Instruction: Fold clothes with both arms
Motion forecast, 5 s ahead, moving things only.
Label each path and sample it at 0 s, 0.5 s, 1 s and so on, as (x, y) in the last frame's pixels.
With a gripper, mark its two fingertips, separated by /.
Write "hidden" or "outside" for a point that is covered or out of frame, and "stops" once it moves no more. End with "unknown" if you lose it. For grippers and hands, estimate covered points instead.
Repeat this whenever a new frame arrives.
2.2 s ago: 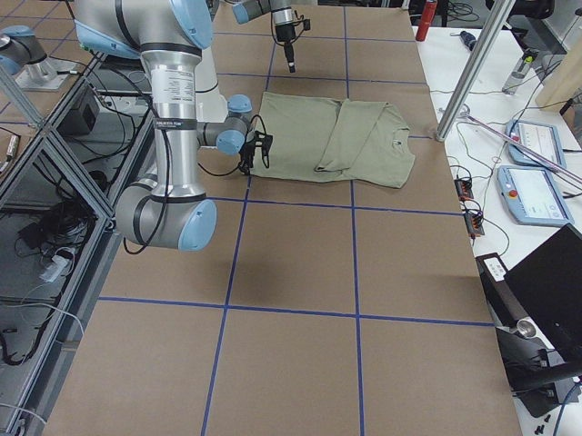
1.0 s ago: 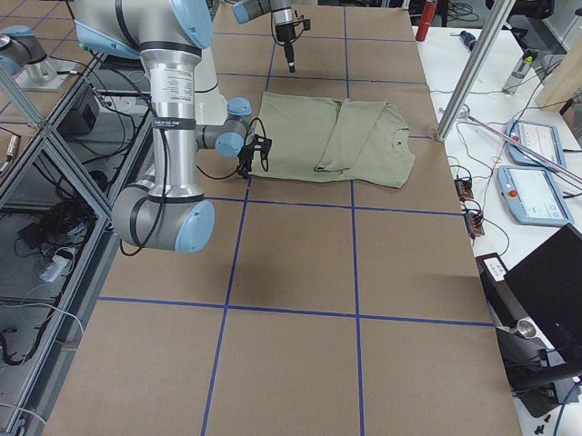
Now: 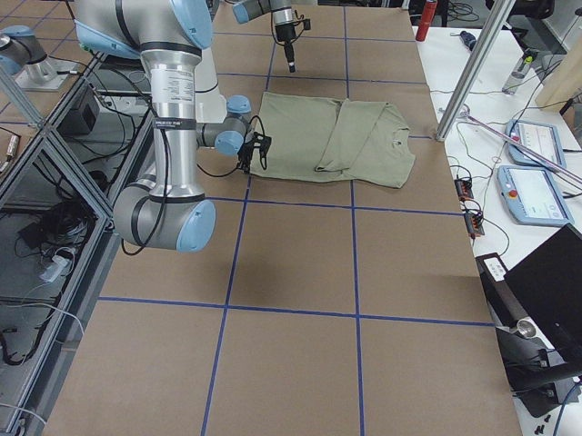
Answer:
olive green shirt: (333, 140) (333, 139) (333, 139) (334, 139) (334, 139) (334, 140) (335, 140) (335, 139) (332, 137) (322, 133) (309, 130)
robot's left gripper: (292, 71)/(293, 73) (287, 74)/(288, 78) (266, 84)/(268, 91) (264, 87)/(267, 97) (267, 89)/(269, 99) (267, 92)/(269, 99) (267, 94)/(268, 99) (267, 96)/(267, 97) (266, 87)/(266, 87) (260, 72)/(260, 72) (245, 64)/(245, 64)
robot's right gripper: (247, 172)/(247, 173) (248, 159)/(248, 159) (251, 156)/(250, 157) (254, 155)/(253, 156) (255, 155)/(255, 156) (256, 155)/(256, 155) (258, 155)/(257, 155) (259, 154)/(259, 154) (257, 152)/(257, 152) (244, 148)/(243, 149) (227, 143)/(226, 143)

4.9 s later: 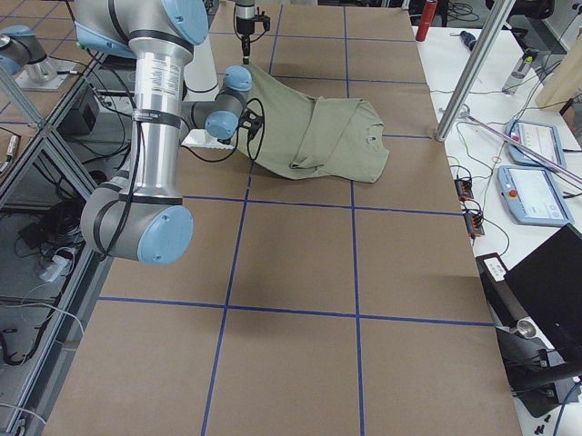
olive green shirt: (308, 130) (312, 131) (318, 133) (328, 135) (334, 135) (338, 134) (340, 134) stops
robot's left gripper: (247, 64)/(247, 65) (241, 63)/(241, 63) (270, 61)/(270, 62) (297, 60)/(297, 60) (316, 56)/(316, 56) (330, 55)/(330, 55) (344, 65)/(345, 65) (357, 75)/(357, 75) (362, 80)/(362, 80) (368, 85)/(368, 85) (367, 82)/(371, 85)
robot's right gripper: (228, 143)/(227, 144) (234, 143)/(234, 144) (269, 139)/(268, 140) (299, 136)/(298, 136) (326, 131)/(326, 132) (347, 131)/(347, 131) (359, 144)/(359, 144) (365, 157)/(365, 158) (372, 157)/(371, 158) (374, 155)/(373, 156) (377, 151)/(372, 159)

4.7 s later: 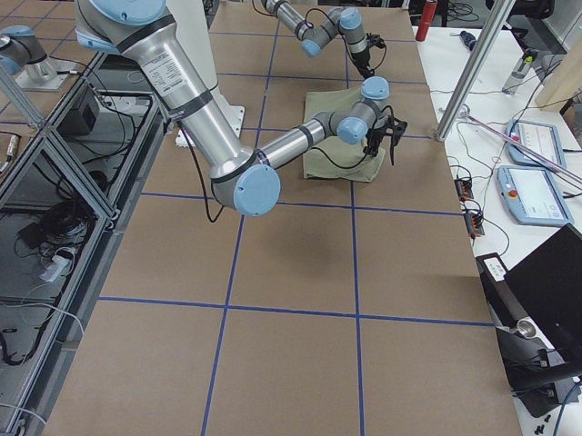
olive green shirt: (343, 135) (343, 136) (343, 137) (343, 137) (343, 137) (343, 137) (336, 141) (323, 148) (309, 155) (296, 161) (291, 163)
robot's left gripper: (368, 85)/(369, 85) (365, 78)/(372, 84) (361, 68)/(369, 75) (360, 66)/(368, 72) (359, 66)/(367, 72) (358, 66)/(366, 73) (358, 67)/(366, 73) (357, 66)/(365, 73) (356, 66)/(364, 72) (353, 66)/(361, 73) (334, 80)/(341, 87)
robot's right gripper: (374, 154)/(374, 155) (376, 149)/(370, 162) (350, 150)/(343, 169) (318, 162)/(311, 181) (313, 168)/(308, 181) (313, 171)/(313, 171) (305, 171)/(304, 171) (276, 171)/(276, 171) (238, 180)/(238, 180) (224, 176)/(222, 182) (250, 154)/(244, 173)

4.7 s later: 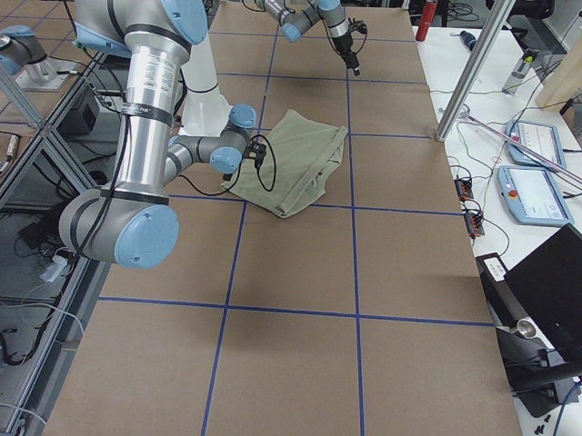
olive green shirt: (291, 163) (291, 163) (291, 163) (291, 163) (291, 163) (293, 160) (297, 156) (315, 145) (331, 139) (336, 139) (339, 139)
robot's left gripper: (351, 68)/(358, 75) (320, 89)/(328, 96) (290, 107)/(299, 114) (286, 110)/(295, 117) (289, 113)/(293, 117) (292, 114)/(293, 115) (314, 105)/(314, 106) (338, 97)/(339, 98) (363, 99)/(363, 99) (382, 106)/(382, 107) (394, 107)/(395, 107)
robot's right gripper: (228, 169)/(225, 180) (263, 149)/(256, 170) (286, 140)/(279, 161) (289, 139)/(282, 161) (290, 139)/(283, 161) (290, 139)/(283, 161) (295, 139)/(288, 161) (299, 136)/(292, 158) stops

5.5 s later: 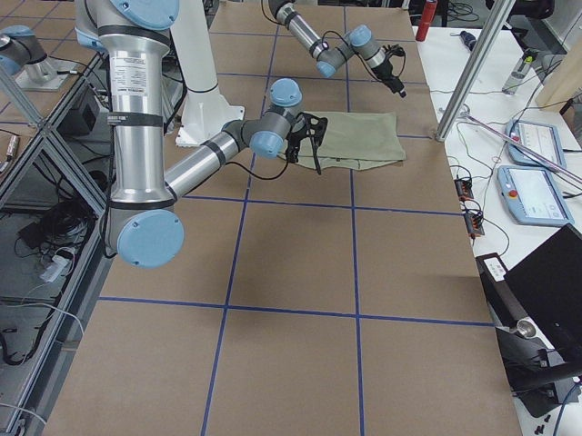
robot's left gripper: (397, 95)/(403, 98) (378, 84)/(386, 90) (354, 67)/(360, 73) (348, 62)/(353, 68) stops
robot's right gripper: (303, 139)/(296, 161) (303, 140)/(298, 161) (299, 131)/(297, 147) (295, 131)/(295, 145) (288, 138)/(288, 151) (285, 144)/(286, 156) (284, 148)/(286, 161) (288, 157)/(290, 170) (292, 160)/(295, 174) (312, 141)/(315, 154) (322, 134)/(326, 146)

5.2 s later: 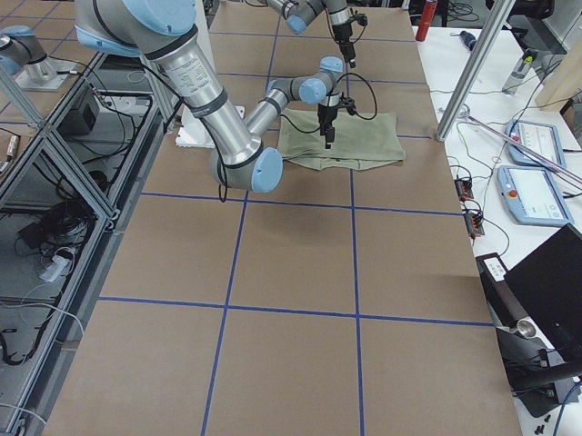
robot's left gripper: (347, 64)/(353, 68) (347, 64)/(353, 68) (348, 64)/(353, 68) (347, 63)/(353, 68) (347, 63)/(352, 67) (345, 63)/(350, 67) (344, 60)/(349, 64) (345, 56)/(349, 59) (345, 54)/(349, 57) stops
robot's right gripper: (322, 137)/(327, 149) (316, 146)/(321, 158) (313, 149)/(318, 161) (312, 154)/(316, 166) (315, 165)/(320, 178) (320, 157)/(326, 171) (335, 141)/(341, 154) (346, 148)/(353, 161) (352, 153)/(359, 166) (355, 157)/(362, 169) (360, 164)/(367, 177)

